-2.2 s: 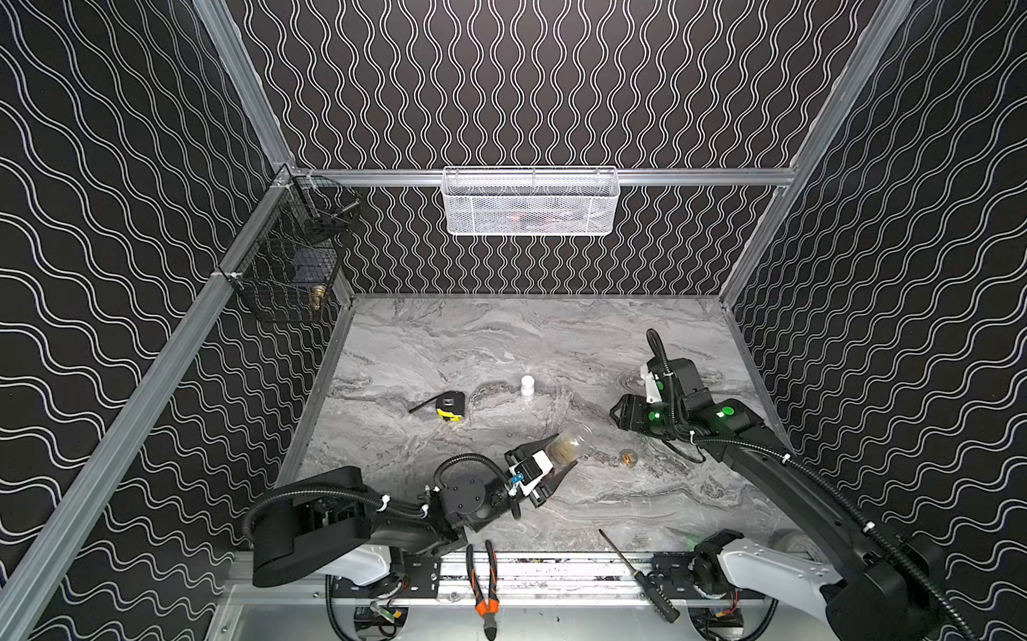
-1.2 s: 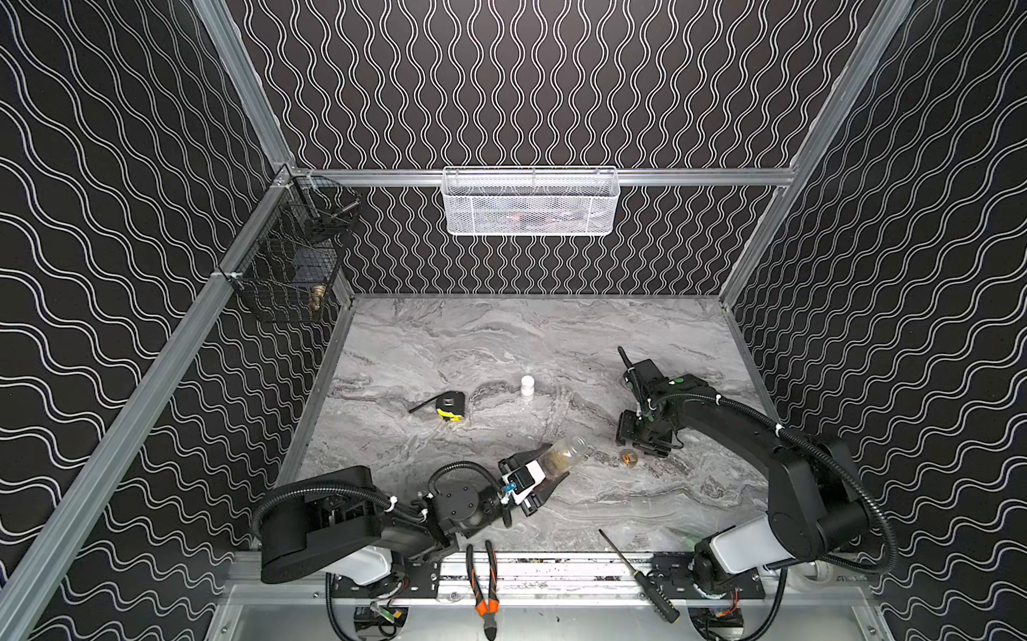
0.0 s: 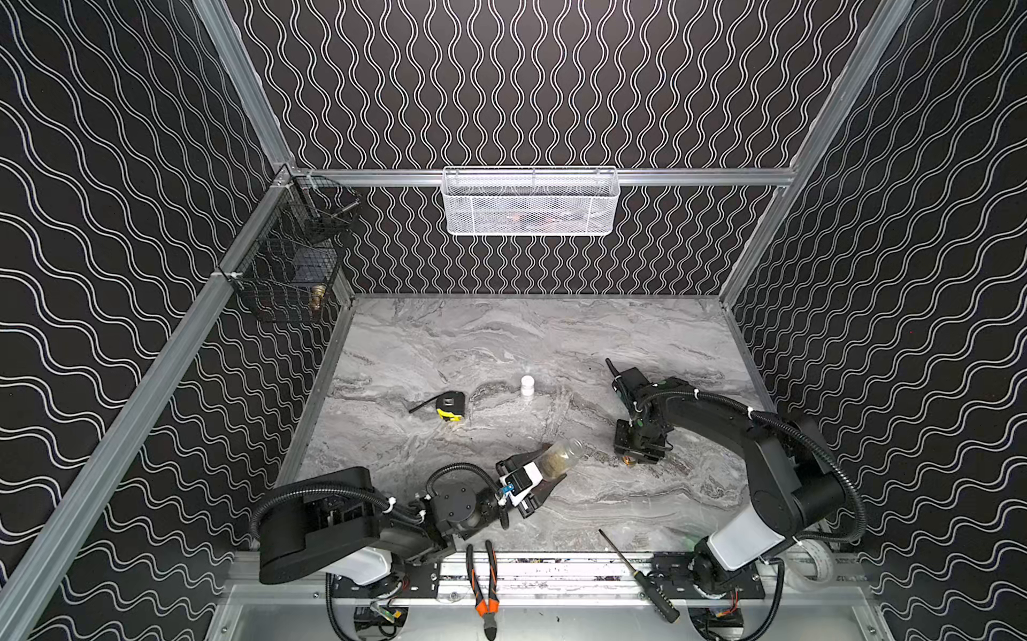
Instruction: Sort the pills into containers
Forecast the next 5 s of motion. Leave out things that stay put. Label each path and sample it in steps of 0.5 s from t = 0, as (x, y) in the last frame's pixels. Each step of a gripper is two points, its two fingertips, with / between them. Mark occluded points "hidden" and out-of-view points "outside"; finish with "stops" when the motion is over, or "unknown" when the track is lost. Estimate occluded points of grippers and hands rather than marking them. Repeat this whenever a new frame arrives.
clear pill bottle: (560, 458) (560, 458) (559, 458) (549, 449) (546, 443) (550, 444) (552, 444) stops
gold bottle cap: (627, 458) (627, 458) (623, 439) (605, 421) (591, 425) (583, 431) stops
left gripper: (550, 445)/(568, 473) (550, 445)/(568, 473) (549, 444)/(567, 473) (540, 438)/(560, 463) (535, 431)/(558, 454) (542, 433)/(560, 458) stops
right gripper: (621, 457)/(636, 462) (621, 456)/(636, 462) (615, 435)/(628, 441) (596, 416)/(604, 422) (581, 419)/(587, 425) (571, 426)/(578, 431) (568, 431)/(575, 437) stops

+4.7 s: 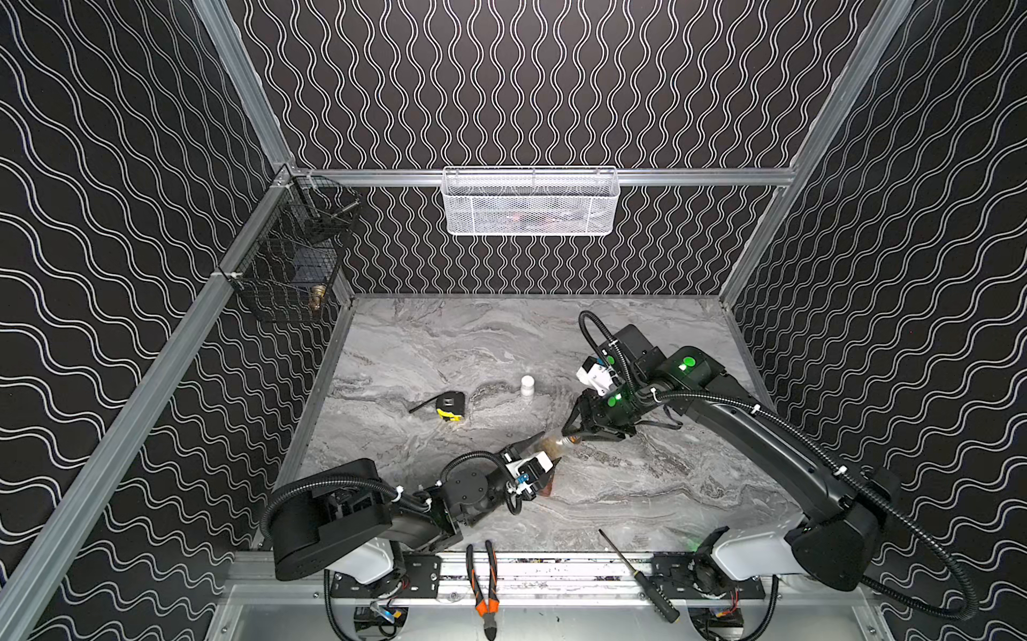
right gripper: (563, 431)/(573, 439) (562, 428)/(582, 436) (564, 412)/(593, 424) (572, 412)/(583, 439) (578, 414)/(570, 456) (571, 412)/(562, 448) (572, 423)/(562, 455) (582, 431)/(571, 463) (571, 412)/(557, 444) (571, 419)/(559, 449) (574, 426)/(563, 454)

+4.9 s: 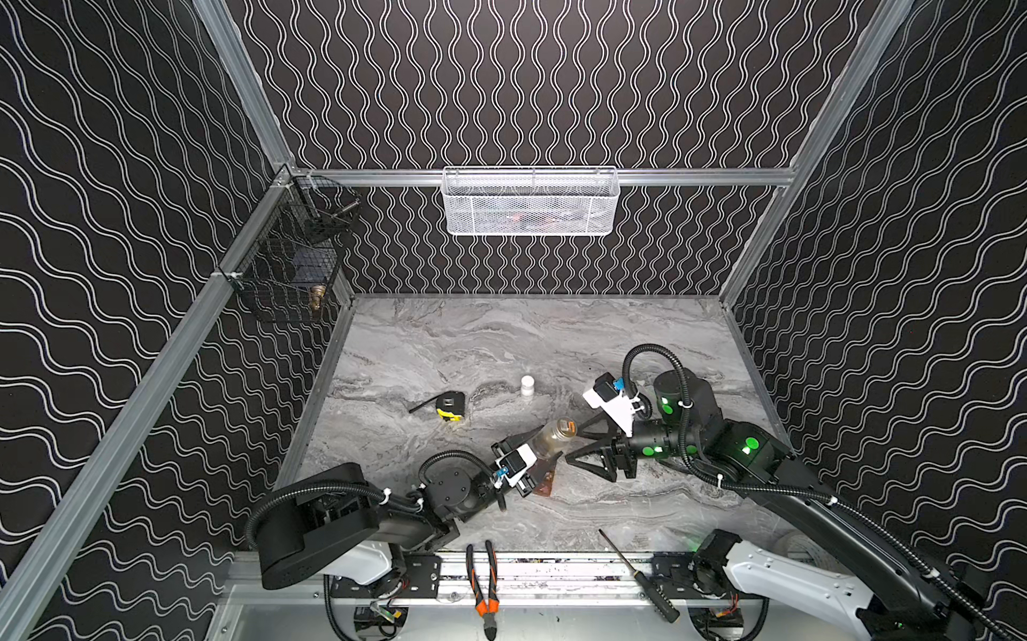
right gripper: (575, 431)/(565, 458) (570, 407)/(556, 440) (564, 413)/(552, 442) (570, 418)/(560, 448) (575, 418)/(565, 450) (568, 408)/(557, 443) (560, 420)/(552, 445) (559, 421)/(552, 441) stops

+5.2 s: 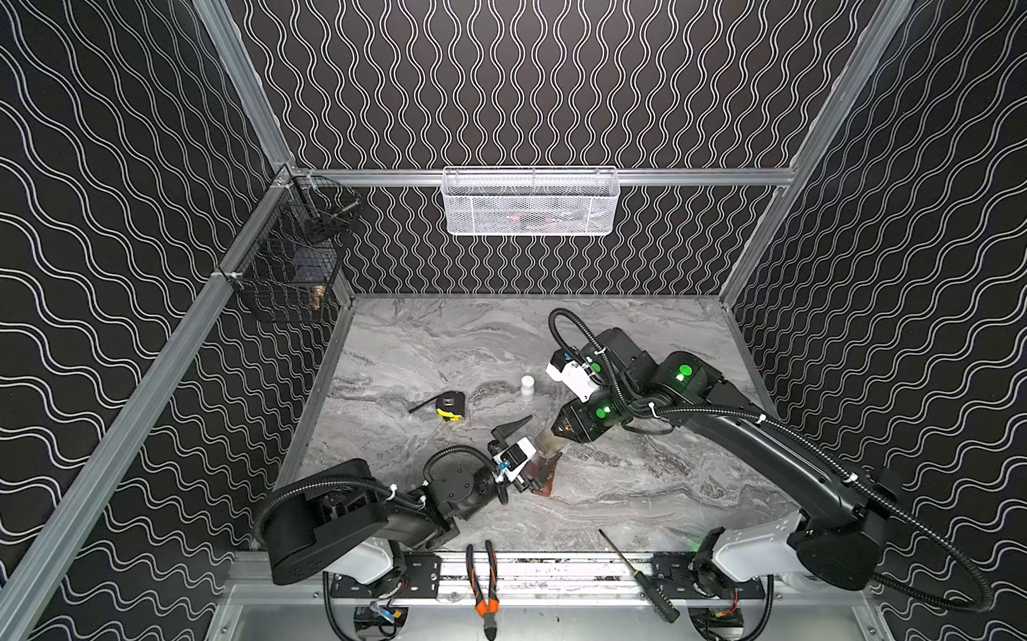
clear pill bottle: (554, 437) (555, 426) (565, 401) (574, 377) (582, 382) stops
gold bottle cap: (565, 426) (565, 415) (571, 390) (578, 366) (586, 371) stops
left gripper: (533, 415)/(563, 454) (531, 417)/(563, 460) (502, 417)/(538, 451) (473, 417)/(514, 442) (464, 417)/(506, 439) (464, 417)/(505, 439) (469, 417)/(507, 435) (480, 430)/(502, 442) (491, 455)/(498, 460) (507, 465)/(509, 468) (512, 468)/(513, 471)
right gripper: (558, 420)/(554, 433) (558, 409)/(554, 421) (564, 390)/(567, 395) (569, 371)/(581, 369) (576, 376)/(592, 373) (578, 379)/(598, 376) (583, 364)/(600, 363) (583, 397)/(592, 402) (569, 448)/(573, 453) (552, 455)/(555, 460) (546, 456)/(549, 460)

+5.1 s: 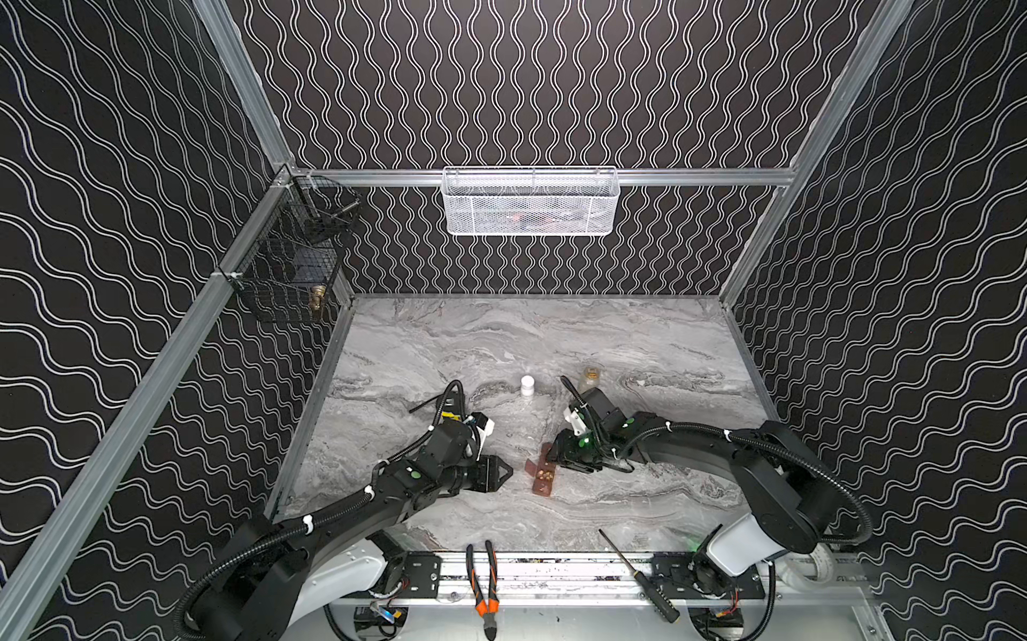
left gripper: (512, 468)/(513, 471) (516, 471)/(517, 474) (519, 474)/(521, 477) (526, 472)/(527, 476) (534, 470)/(535, 475) (536, 464)/(536, 469) (538, 467)/(538, 472) stops

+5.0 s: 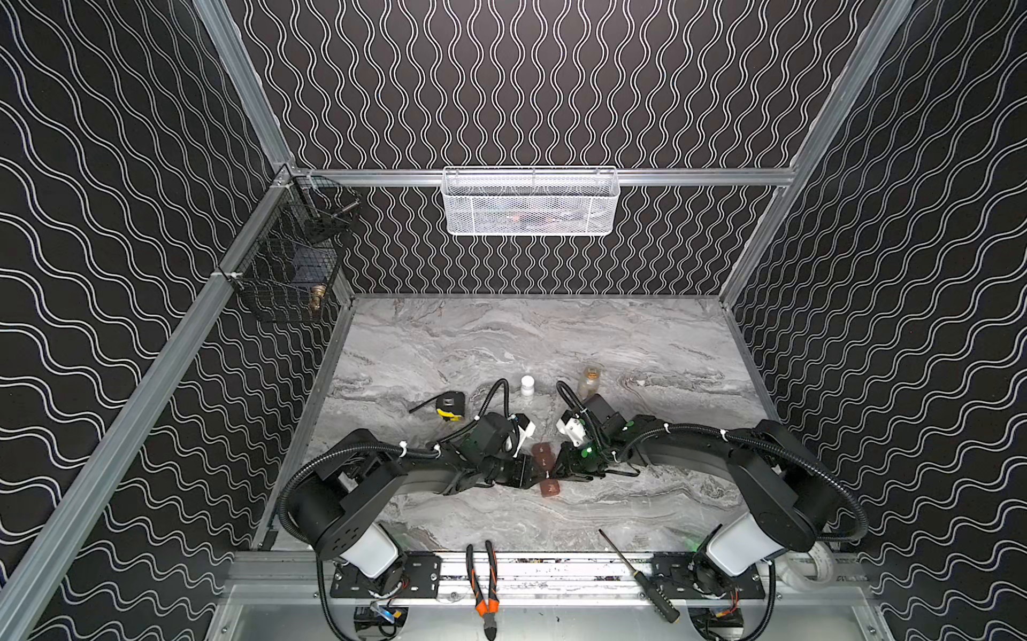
left gripper: (541, 471)/(541, 476) (542, 471)/(542, 476) (544, 471)/(544, 476) (515, 425)/(513, 429) (486, 378)/(481, 383) (436, 364)/(435, 369) (411, 379)/(419, 386) (406, 389)/(416, 398) (418, 383)/(425, 393) (429, 380)/(435, 388) (432, 380)/(436, 388)
right gripper: (547, 473)/(550, 478) (549, 473)/(550, 478) (549, 473)/(552, 478) (579, 424)/(586, 441) (609, 375)/(619, 405) (661, 362)/(653, 389) (687, 378)/(669, 403) (679, 384)/(663, 411) (680, 373)/(664, 401) stops

